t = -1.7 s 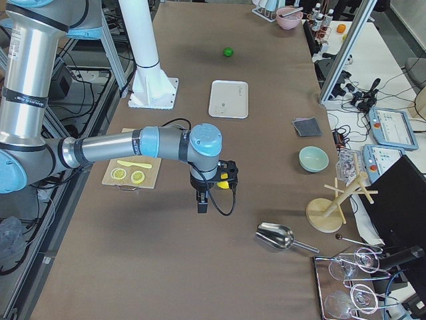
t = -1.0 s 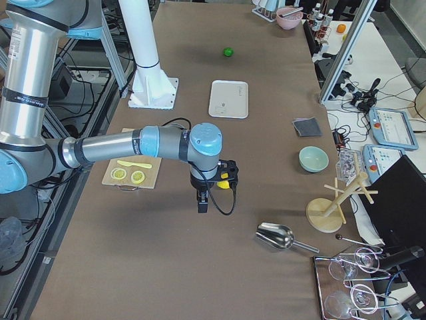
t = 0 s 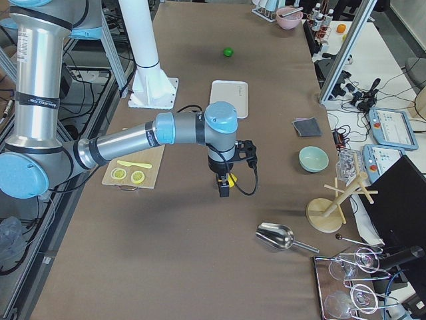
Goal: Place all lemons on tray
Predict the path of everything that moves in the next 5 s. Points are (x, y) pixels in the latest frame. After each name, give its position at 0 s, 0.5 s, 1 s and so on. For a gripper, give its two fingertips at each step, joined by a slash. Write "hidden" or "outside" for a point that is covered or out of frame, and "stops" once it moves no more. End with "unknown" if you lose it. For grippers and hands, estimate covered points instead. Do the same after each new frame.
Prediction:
green lemon: (228, 51) (228, 51) (228, 51) (228, 51) (228, 51) (228, 51) (228, 51) (228, 51) (228, 52) (230, 59) (232, 66)
robot's left gripper: outside outside outside outside (245, 8)/(241, 12) (238, 27)/(234, 31) (234, 42)/(230, 47) (231, 47)/(227, 52) (229, 50)/(226, 54) (231, 53)/(229, 56) (233, 67)/(232, 69)
robot's right gripper: (219, 173)/(223, 195) (231, 165)/(239, 186) (233, 166)/(241, 186) (234, 158)/(240, 178) (236, 149)/(239, 167) stops

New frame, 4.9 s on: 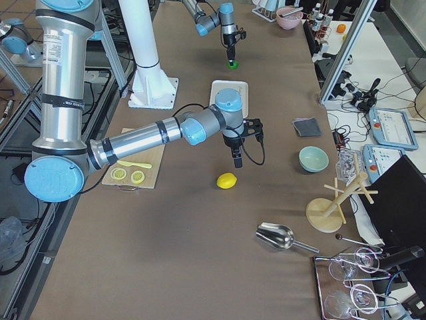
green lemon: (232, 65) (230, 76) (228, 85) (229, 85) (229, 85) (229, 85) (229, 85) (229, 85) hidden hidden hidden
yellow lemon: (226, 181) (226, 181) (226, 181) (226, 181) (226, 181) (226, 181) (226, 181) (228, 173) (232, 148) (236, 124) (236, 114)
robot's left gripper: (233, 64)/(232, 66) (230, 78)/(229, 80) (232, 74)/(229, 78) (245, 51)/(241, 55) (250, 31)/(245, 35) stops
robot's right gripper: (236, 149)/(239, 167) (236, 149)/(239, 167) (236, 149)/(240, 167) (238, 156)/(242, 174) (232, 160)/(238, 177) (226, 168)/(232, 183) (223, 173)/(229, 188) (223, 175)/(228, 187) (233, 158)/(237, 168) (237, 123)/(238, 132) (232, 101)/(232, 109)

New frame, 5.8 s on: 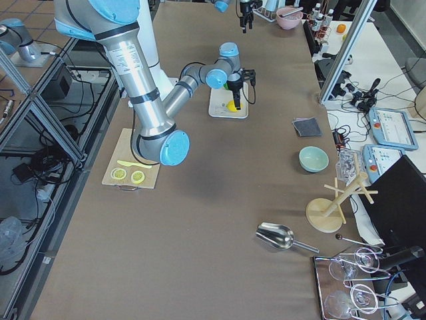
robot's left gripper: (250, 30)/(244, 34) (250, 26)/(244, 30) (254, 4)/(247, 9) outside outside outside stops
robot's right gripper: (238, 98)/(239, 110) (245, 118)/(251, 131) (237, 163)/(246, 180) (217, 206)/(224, 229) (210, 209)/(216, 233) (213, 207)/(219, 231) (213, 207)/(219, 231) (213, 207)/(219, 231) (212, 208)/(218, 232) stops

